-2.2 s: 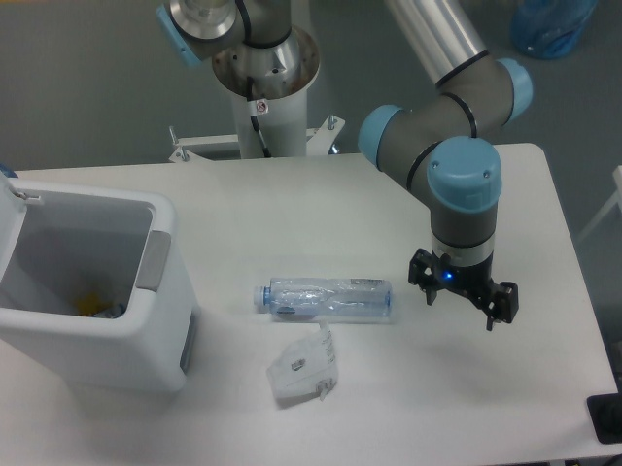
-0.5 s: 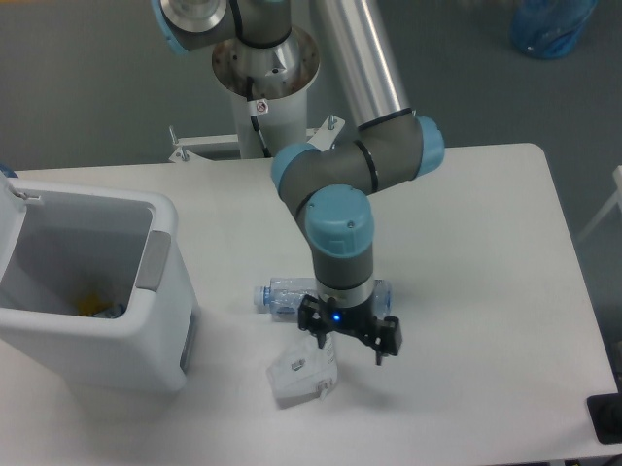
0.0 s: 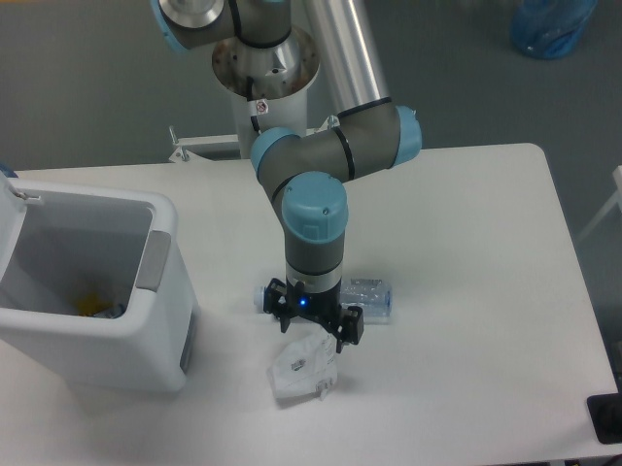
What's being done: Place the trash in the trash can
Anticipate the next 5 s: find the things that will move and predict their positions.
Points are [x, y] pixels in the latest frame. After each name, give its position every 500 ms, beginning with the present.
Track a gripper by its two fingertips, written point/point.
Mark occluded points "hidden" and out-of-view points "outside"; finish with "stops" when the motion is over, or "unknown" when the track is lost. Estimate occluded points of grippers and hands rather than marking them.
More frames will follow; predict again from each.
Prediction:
crumpled white wrapper: [303, 369] [303, 369] [297, 380] [288, 402] [276, 426] [203, 363] [137, 314] [84, 275] [117, 299] stops
gripper: [339, 346]/[288, 328] [340, 361]/[302, 348] [322, 360]/[322, 360] [323, 367]/[323, 367] [304, 400]/[304, 400] [239, 351]/[239, 351] [115, 274]/[115, 274] [103, 256]/[39, 218] [187, 270]/[117, 240] [318, 303]/[247, 286] [305, 313]/[254, 282]

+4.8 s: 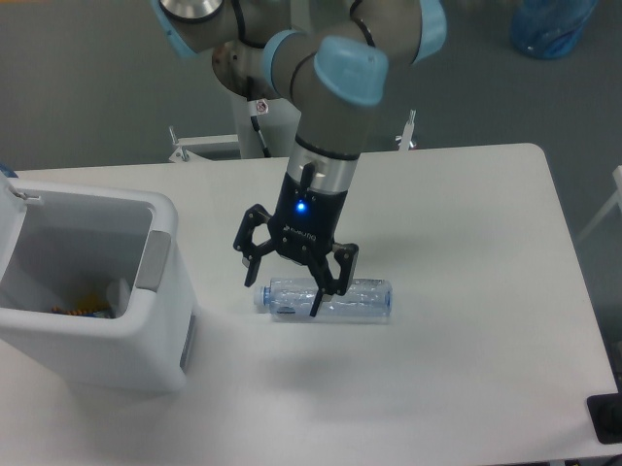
clear plastic bottle: [326, 300] [326, 300] [326, 300] [326, 300] [326, 298] [329, 292] [333, 296] [337, 306] [326, 324] [297, 351] [255, 360]
gripper: [313, 312]/[253, 287] [315, 306]/[274, 273] [305, 308]/[279, 269] [294, 313]/[273, 272] [293, 315]/[273, 274] [294, 317]/[276, 280] [291, 326]/[276, 304] [294, 336]/[278, 314] [310, 368]/[284, 351] [350, 398]/[311, 389] [247, 401]/[199, 380]

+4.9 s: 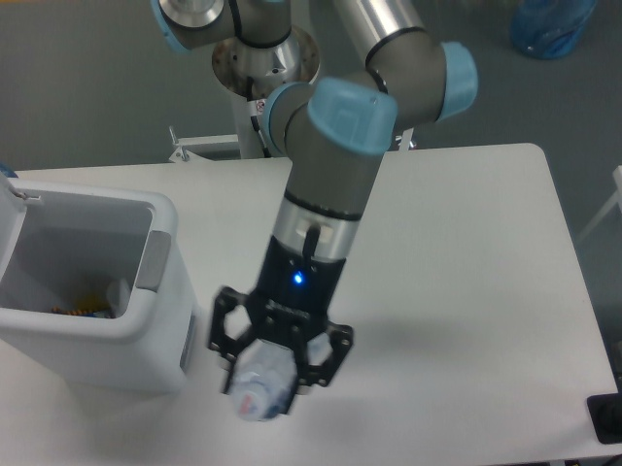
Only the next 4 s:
clear plastic bottle: [275, 373] [184, 314] [98, 253] [52, 229] [56, 237] [75, 277] [89, 297] stops
gripper: [286, 407]/[240, 393] [180, 357]/[127, 324] [69, 270]/[23, 215] outside [0, 236]/outside [29, 256]/[1, 181] [174, 285]/[128, 217] [363, 340]/[304, 291] [468, 347]/[400, 322]

